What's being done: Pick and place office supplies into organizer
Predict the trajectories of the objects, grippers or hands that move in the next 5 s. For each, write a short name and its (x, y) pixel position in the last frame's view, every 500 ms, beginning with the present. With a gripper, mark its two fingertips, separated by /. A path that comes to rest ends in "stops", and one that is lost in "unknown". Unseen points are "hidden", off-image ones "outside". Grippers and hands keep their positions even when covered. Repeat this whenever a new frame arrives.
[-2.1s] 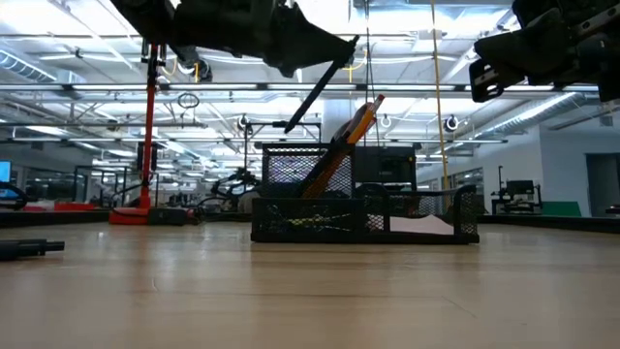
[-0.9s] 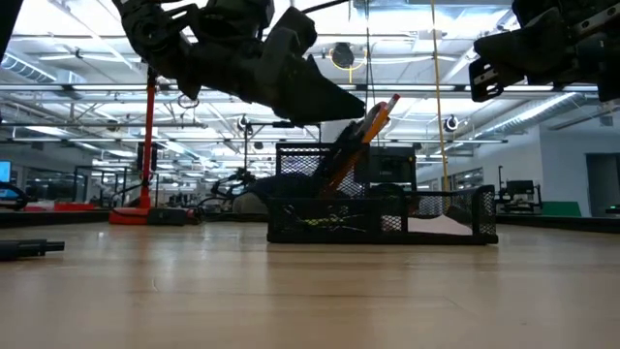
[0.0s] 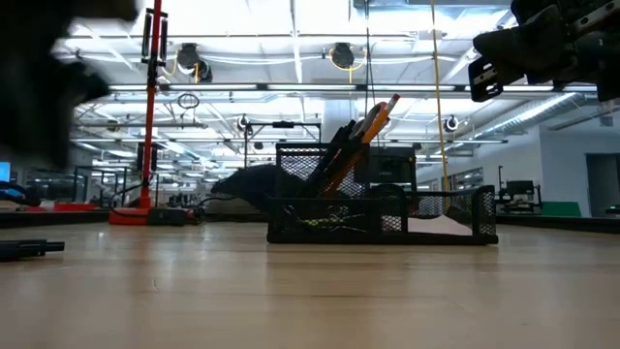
black pen: (27, 247) (27, 247) (27, 247) (27, 247) (27, 247) (27, 247) (63, 231) (124, 203) (186, 179) (250, 159) (315, 140)
robot's left gripper: (78, 161)/(47, 151) (52, 228)/(23, 233) (48, 231)/(25, 238) (29, 256)/(6, 262) outside (12, 282)/outside (9, 295)/outside (127, 227)/(121, 232) (295, 112)/(296, 113) (360, 41)/(360, 39) (373, 94)/(373, 93)

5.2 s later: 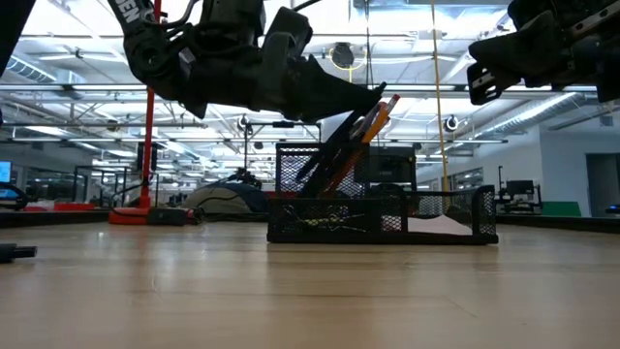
black pen: (341, 132) (321, 165) stops
black pen: (15, 252) (15, 252) (15, 252) (15, 252) (15, 252) (13, 254) (53, 231) (180, 136) (290, 53) (314, 74) (323, 132)
robot's left gripper: (374, 96)/(373, 95) (370, 93)/(370, 86) (244, 65)/(234, 56) (40, 197)/outside outside outside (23, 292)/(4, 300) (243, 146)/(243, 150) outside (331, 19)/(331, 16) (345, 95)/(346, 93)

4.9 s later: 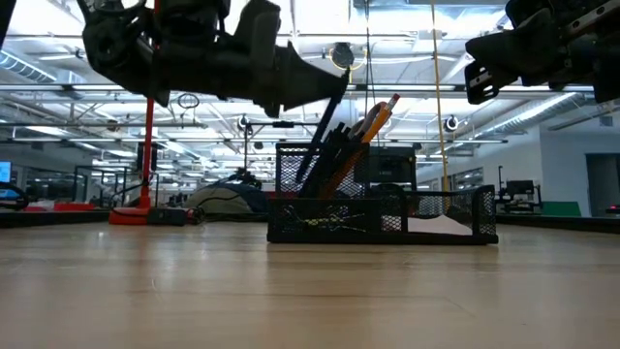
black pen: (324, 125) (320, 157) (319, 163) stops
robot's left gripper: (344, 83)/(346, 81) (339, 135)/(341, 134) (340, 135)/(342, 131) (337, 101)/(340, 96) (296, 27)/(293, 25) outside (174, 43)/(174, 43) (184, 68)/(184, 68) (165, 93)/(165, 93) (143, 79)/(143, 79) (131, 65)/(131, 65)
robot's right gripper: (467, 45)/(467, 45) (467, 45)/(467, 45) (467, 45)/(467, 45) (467, 47)/(467, 47) (457, 69)/(457, 69) (444, 34)/(444, 34) (471, 46)/(471, 46) (473, 60)/(473, 60) (489, 42)/(489, 42) (487, 60)/(487, 60) (490, 65)/(490, 65)

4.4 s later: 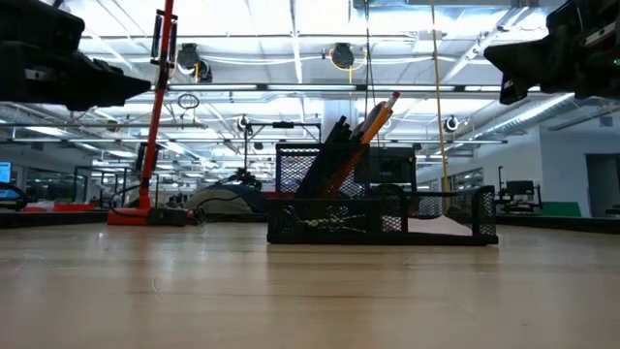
robot's left gripper: (147, 84)/(147, 84) (133, 68)/(133, 68) (132, 69)/(132, 69) (131, 72)/(131, 72) (131, 73)/(131, 73) (131, 74)/(130, 74) (137, 84)/(133, 83) stops
robot's right gripper: (488, 53)/(488, 53) (491, 64)/(491, 64) (495, 70)/(495, 70) (497, 76)/(497, 76) (498, 76)/(498, 76) (503, 78)/(503, 78) (503, 82)/(503, 82) stops

